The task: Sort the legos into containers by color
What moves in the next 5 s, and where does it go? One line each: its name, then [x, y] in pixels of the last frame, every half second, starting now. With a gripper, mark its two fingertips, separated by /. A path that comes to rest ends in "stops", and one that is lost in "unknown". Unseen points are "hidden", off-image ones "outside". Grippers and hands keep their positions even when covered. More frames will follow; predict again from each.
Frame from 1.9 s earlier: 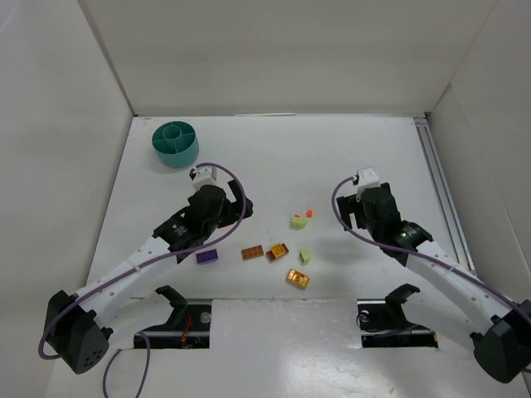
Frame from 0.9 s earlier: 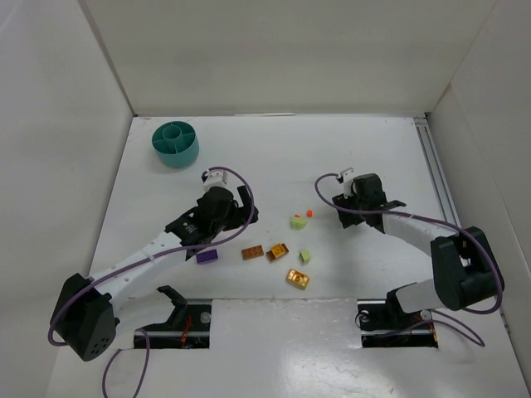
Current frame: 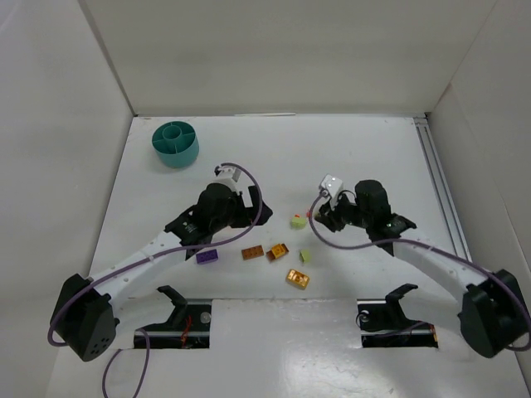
small pale green lego: [319, 216] [307, 221] [299, 224] [297, 222] [281, 199] [236, 154] [172, 123] [161, 118] [160, 126] [159, 133] [161, 139]
robot's left gripper: [246, 212]/[271, 211] [274, 205]/[291, 213] [282, 214]/[294, 221] [287, 215]/[291, 217] [279, 200]/[283, 201] [225, 147]/[230, 144] [158, 112]/[162, 108] [156, 114]/[161, 111] [154, 122]/[158, 119] [156, 129]/[161, 126] [146, 125]/[160, 117]
robot's right gripper: [314, 217]/[320, 209] [290, 236]/[290, 224] [284, 229]/[285, 216] [282, 228]/[284, 215] [277, 217]/[285, 189] [294, 177]/[313, 148] [312, 165]/[331, 143] [309, 161]/[328, 141] stops

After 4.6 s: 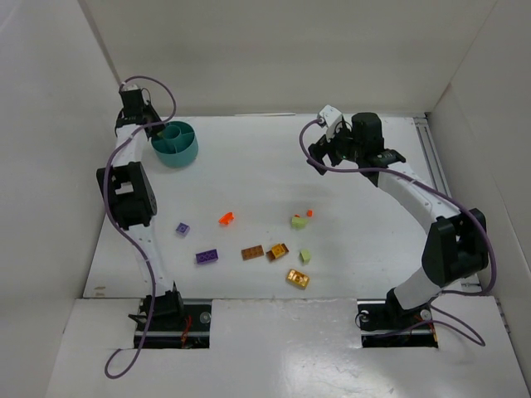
larger light green lego: [299, 222] [299, 222] [299, 222] hidden hidden [295, 226] [291, 218] [284, 211] [286, 209] [272, 194] [218, 153]
robot's left gripper: [156, 130]/[161, 127] [144, 122]/[159, 114] [165, 139]/[192, 127] [198, 178]/[224, 167] [197, 186]/[222, 173] [199, 185]/[225, 173] [217, 187]/[242, 179] [264, 201]/[283, 203] [279, 202]/[291, 207] [283, 201]/[288, 202] [244, 153]/[251, 152]
robot's right gripper: [308, 160]/[326, 140] [308, 164]/[326, 144] [297, 220]/[309, 199] [299, 234]/[308, 214] [296, 228]/[300, 215] [299, 234]/[301, 228] [296, 225]/[297, 221] [285, 218]/[285, 214] [285, 212]/[285, 208] [286, 209]/[287, 204] [290, 211]/[301, 182]

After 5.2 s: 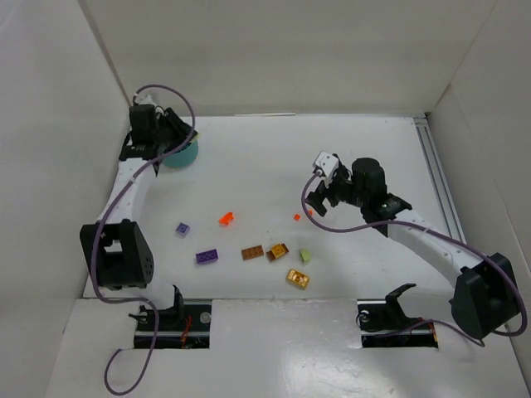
larger light green lego: [194, 136] [152, 123] [154, 129] [158, 132] [161, 133] hidden [161, 133] stops
robot's left gripper: [189, 137]/[196, 132] [145, 123]/[151, 117] [151, 130]/[157, 125] [152, 135]/[162, 126] [141, 136]/[163, 118] [182, 158]/[207, 141] [209, 180]/[235, 166] [206, 182]/[233, 168] [216, 194]/[242, 184] stops
robot's right gripper: [303, 199]/[318, 174] [318, 183]/[337, 163] [319, 184]/[337, 165] [319, 185]/[337, 166] [312, 200]/[329, 177] [300, 251]/[316, 231] [301, 263]/[317, 244] [305, 262]/[309, 257] [301, 259]/[307, 249] [297, 262]/[301, 249] [290, 265]/[294, 251]

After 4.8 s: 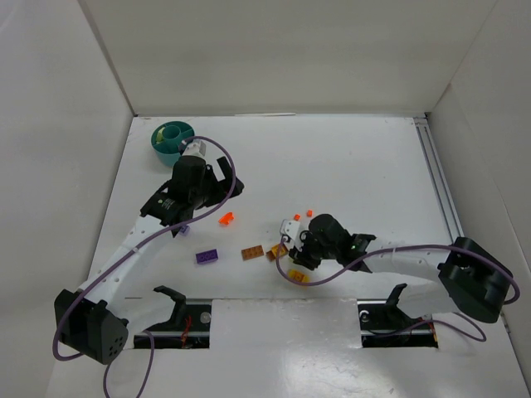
light green square lego: hidden hidden hidden hidden [281, 240] hidden [286, 230] [272, 195] hidden hidden [153, 129]
robot's left gripper: [216, 194]/[243, 185] [214, 198]/[241, 188] [213, 201]/[240, 191] [244, 218]/[266, 217] [273, 227]/[290, 231] [278, 230]/[289, 233] [283, 234]/[288, 235] [276, 209]/[282, 210] [196, 157]/[203, 153] [143, 122]/[149, 116] [150, 129]/[156, 124]
robot's right gripper: [293, 261]/[296, 252] [291, 267]/[294, 253] [285, 266]/[286, 255] [280, 249]/[281, 237] [277, 245]/[278, 232] [279, 241]/[280, 228] [279, 239]/[281, 226] [277, 240]/[286, 208] [289, 205]/[306, 180] [300, 182]/[318, 161] [304, 174]/[321, 155]

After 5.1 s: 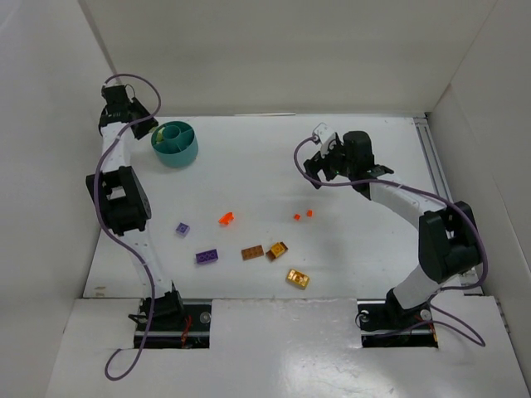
light green square lego: [153, 129] [159, 133] [159, 133] [164, 128] [165, 127] hidden [165, 127] stops
yellow-orange square lego: [278, 249] [278, 249] [278, 249] [278, 249] [278, 249] [278, 249] [278, 249] hidden hidden hidden [269, 212]
brown flat lego plate: [276, 251] [276, 251] [276, 251] [276, 251] [276, 251] [276, 251] [276, 251] hidden [272, 250] [270, 241] [266, 215]
robot's left gripper: [151, 129]/[156, 124] [156, 132]/[161, 127] [155, 135]/[164, 128] [151, 136]/[164, 124] [142, 130]/[164, 112] [176, 154]/[202, 137] [186, 198]/[210, 180] [181, 211]/[205, 191] [183, 214]/[206, 195] [196, 215]/[220, 200] [245, 212]/[260, 214]
robot's right gripper: [304, 175]/[321, 156] [307, 175]/[324, 157] [309, 176]/[326, 158] [308, 178]/[325, 160] [310, 178]/[327, 159] [292, 217]/[303, 191] [277, 260]/[282, 234] [276, 259]/[285, 239] [275, 253]/[280, 245] [271, 244]/[275, 233] [267, 220]/[271, 208]

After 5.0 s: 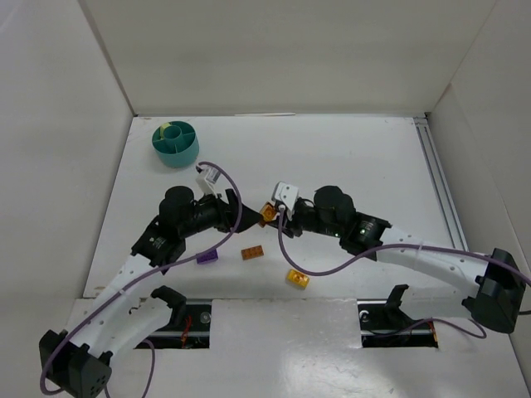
yellow-orange square lego: [269, 212] [270, 205] [271, 202] [293, 182] [308, 178] [314, 174] [314, 174] [312, 174] [302, 176] [285, 189] [290, 199]
brown flat lego plate: [265, 214] [266, 208] [264, 204] [236, 180] [178, 128] [173, 124] [171, 129] [171, 132] hidden hidden hidden
robot's left gripper: [247, 212]/[261, 215] [257, 209]/[265, 210] [258, 207]/[261, 208] [234, 183]/[237, 182] [164, 119]/[166, 117] [170, 124]/[172, 122] [167, 129]/[170, 127] [167, 133]/[172, 129] [173, 132]/[192, 120] [273, 171]/[289, 174] [294, 184]/[300, 187]
robot's right gripper: [267, 221]/[271, 209] [269, 212]/[273, 202] [268, 211]/[272, 201] [292, 187]/[299, 178] [308, 184]/[315, 177] [313, 180]/[320, 174] [313, 180]/[320, 173] [313, 181]/[320, 174] [299, 184]/[303, 173] [283, 199]/[285, 186] [290, 205]/[293, 193]

